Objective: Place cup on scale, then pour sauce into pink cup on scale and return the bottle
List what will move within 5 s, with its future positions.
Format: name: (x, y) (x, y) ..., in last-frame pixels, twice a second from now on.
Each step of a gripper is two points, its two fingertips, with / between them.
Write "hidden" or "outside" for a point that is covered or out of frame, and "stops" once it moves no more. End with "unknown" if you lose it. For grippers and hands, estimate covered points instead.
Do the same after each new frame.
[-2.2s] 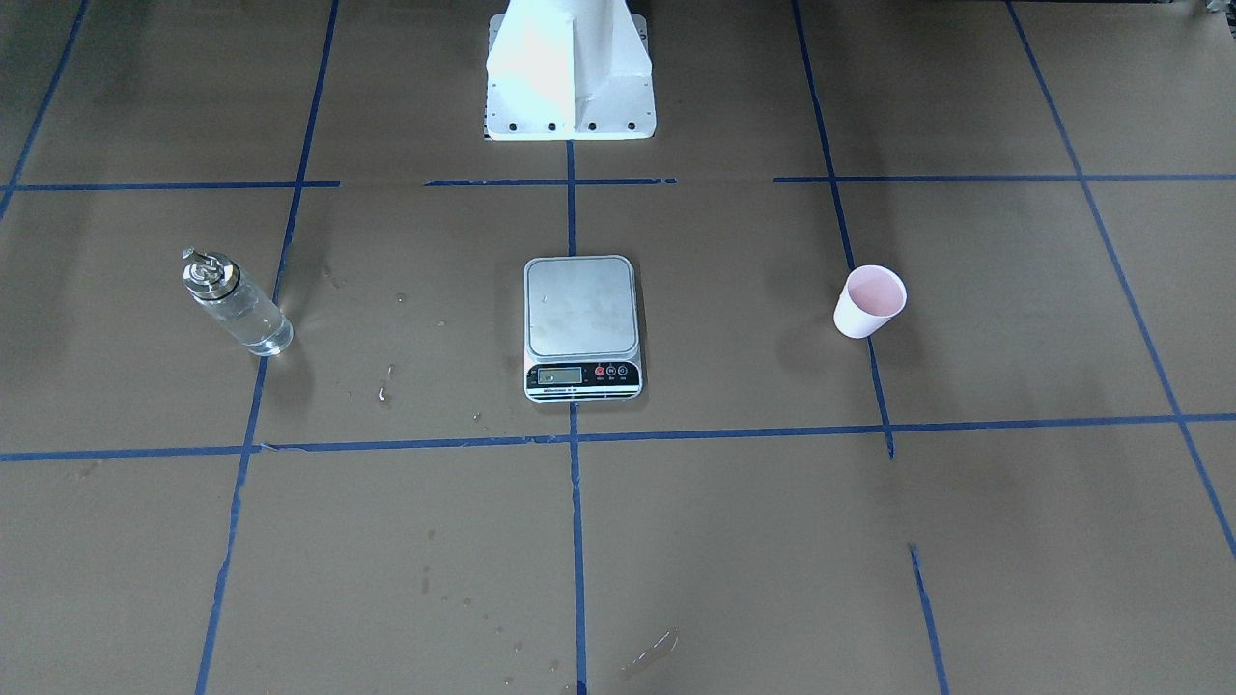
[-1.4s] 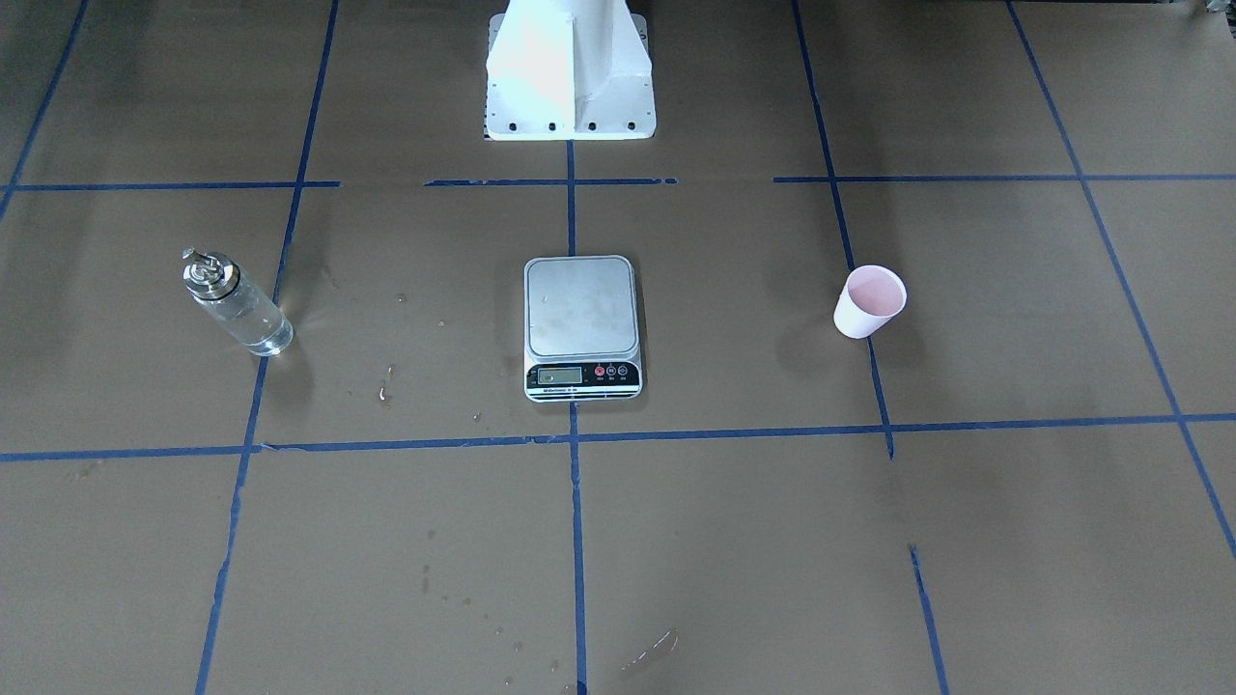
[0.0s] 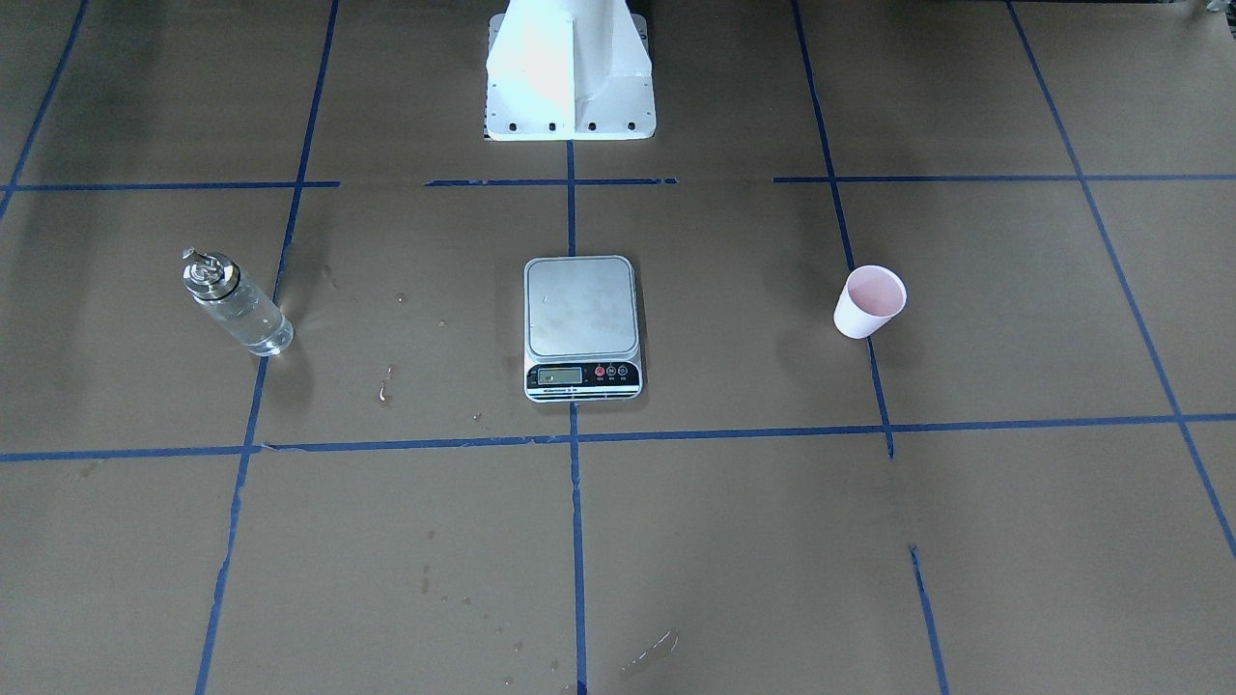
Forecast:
pink cup: (869, 301) (869, 301) (869, 301) (869, 301) (869, 301) (847, 299) (775, 294) (650, 287) (612, 285) (593, 283) (574, 282)
robot's left gripper: outside (1203, 347)/(1114, 298) (1036, 318)/(966, 287) (964, 305)/(901, 299) (926, 305)/(887, 303) (894, 303)/(892, 303) (818, 297)/(816, 297) (681, 284)/(679, 284) (611, 279)/(609, 279) (595, 282)/(589, 281) (636, 273)/(575, 269)

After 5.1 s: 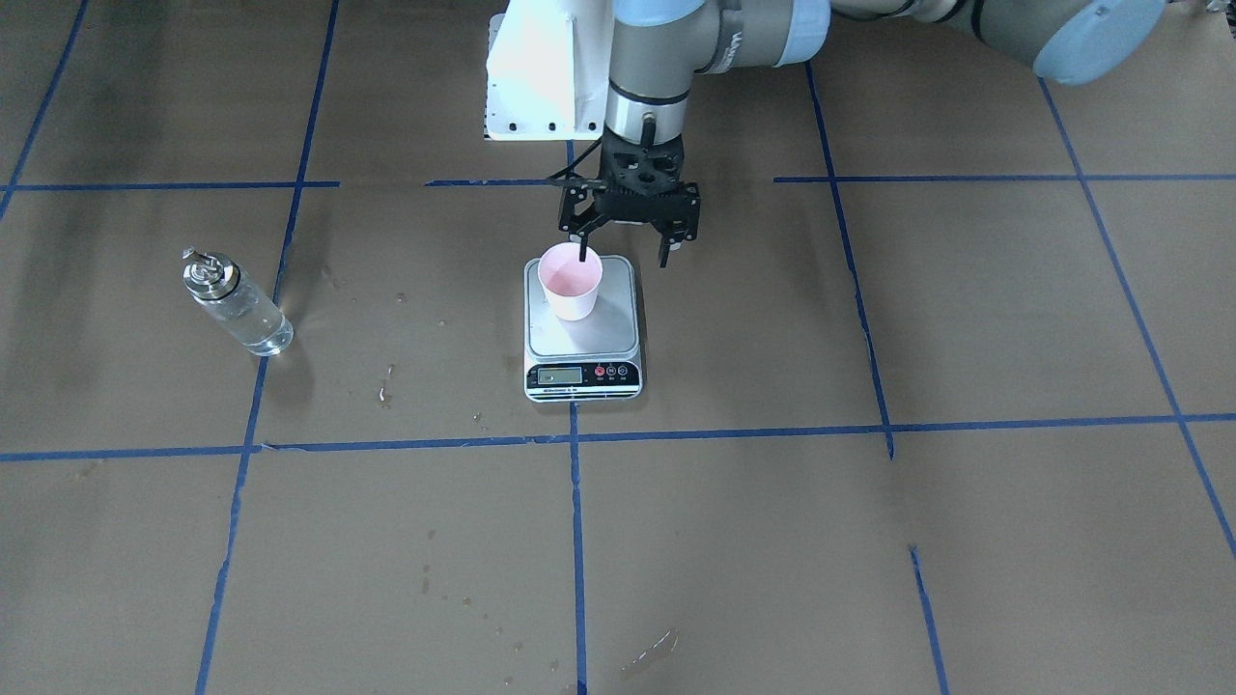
robot's left gripper: (657, 265)/(588, 258) (871, 250)/(786, 232) outside/(1137, 257) outside outside outside outside stops
robot's right gripper: outside outside (89, 251)/(6, 273) (181, 204)/(96, 220) (255, 205)/(174, 218) (277, 241)/(204, 257) (278, 263)/(206, 277) (281, 288)/(209, 300) (284, 302)/(212, 313) (281, 309)/(210, 318) (270, 315)/(218, 323)

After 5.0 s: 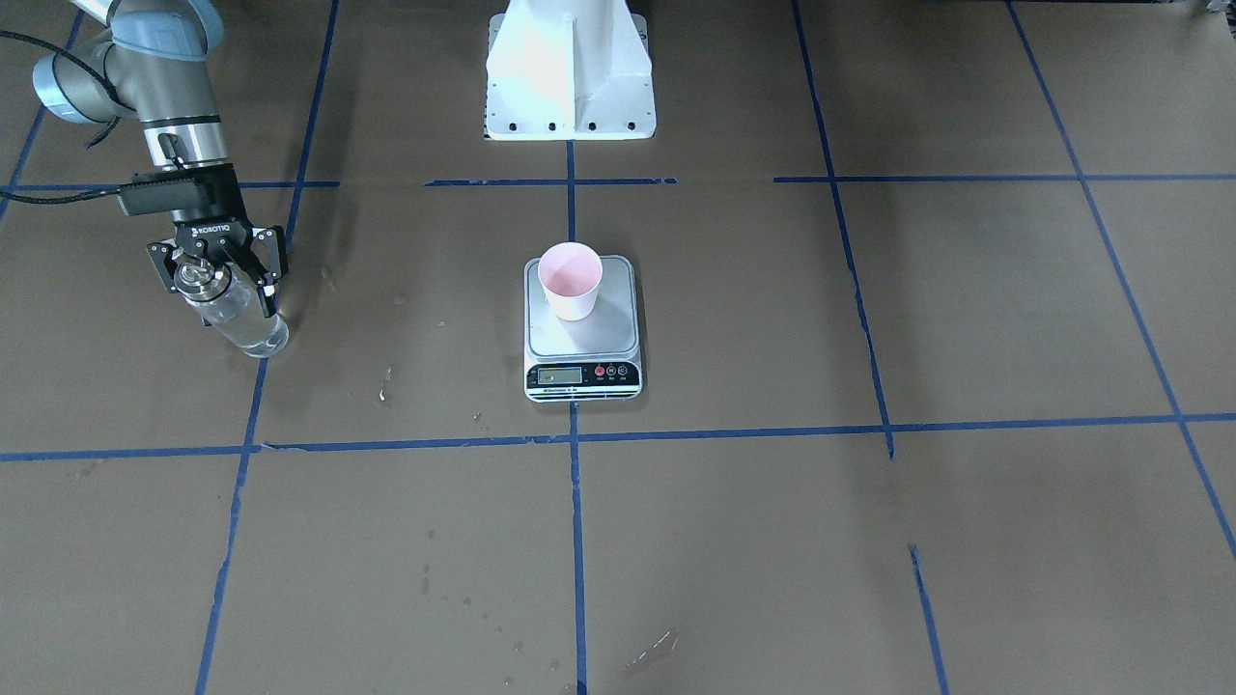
clear glass bottle with metal spout: (232, 305) (251, 308) (271, 310) (291, 313) (358, 308) (427, 302) (441, 300) (437, 299) (433, 299) stops
robot's right gripper: (270, 316)/(218, 323) (275, 300)/(219, 311) (277, 309)/(216, 322) (321, 330)/(260, 337) (433, 296)/(383, 294) (461, 311)/(425, 303) (442, 317)/(424, 305) (432, 316)/(426, 301) (424, 315)/(428, 299) (415, 316)/(423, 299) (414, 316)/(422, 299)

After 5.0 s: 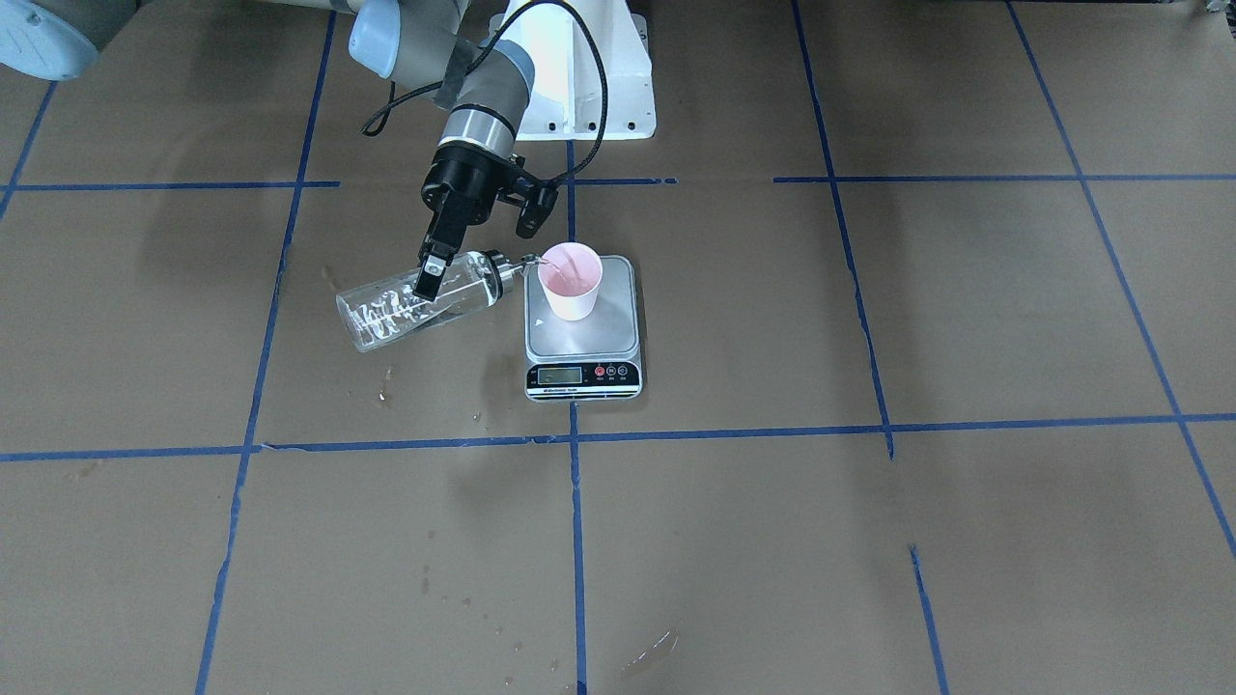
clear glass bottle with metal spout: (425, 299) (425, 299) (425, 299) (433, 298) (443, 296) (454, 291) (461, 276) (437, 259) (381, 260) (321, 276) (290, 287)
robot's right gripper: (414, 316)/(422, 299) (414, 316)/(422, 299) (414, 316)/(422, 299) (414, 316)/(423, 299) (425, 314)/(425, 295) (460, 315)/(434, 301) (484, 295)/(435, 291) (471, 269)/(413, 271) (419, 278)/(362, 283) (343, 293)/(289, 295) (320, 303)/(268, 302)

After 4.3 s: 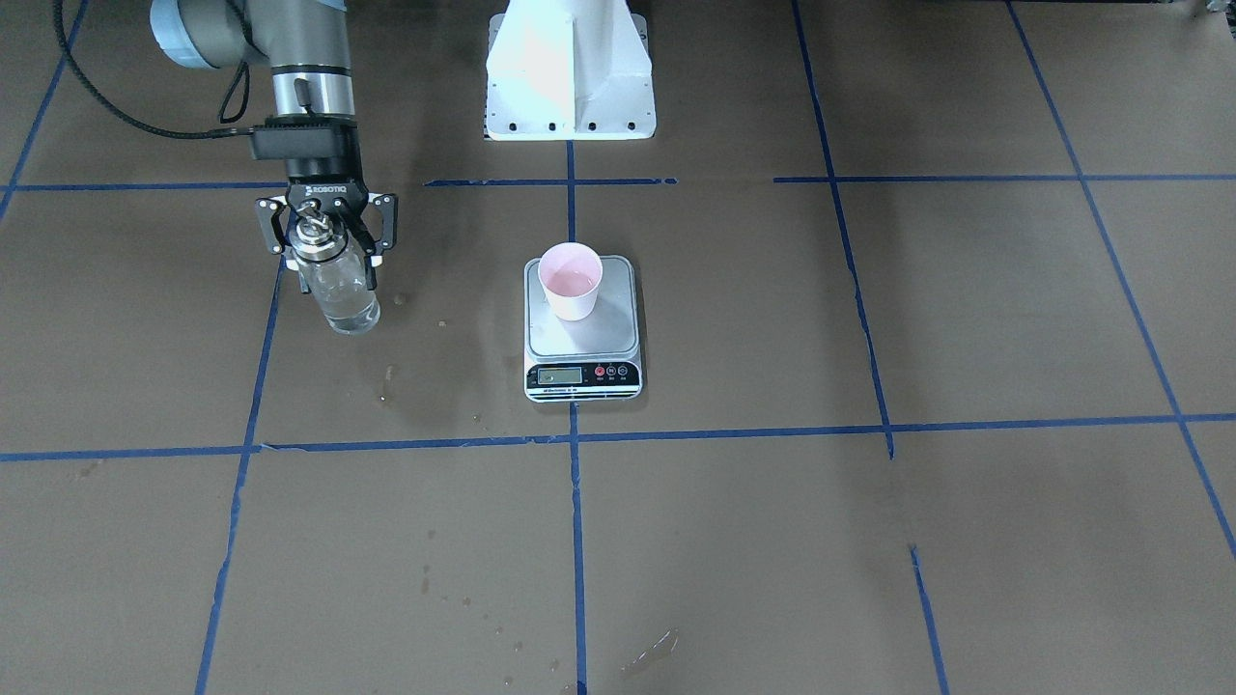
clear glass bottle with metal spout: (334, 270) (303, 282) (274, 294) stops
robot's right gripper: (370, 288)/(315, 292) (329, 297)/(276, 297) (310, 309)/(260, 309) (308, 311)/(257, 311) (318, 307)/(247, 307) (317, 305)/(245, 305) (321, 287)/(250, 289) (310, 249)/(239, 253) (273, 238)/(199, 246) (149, 270)/(65, 286) outside

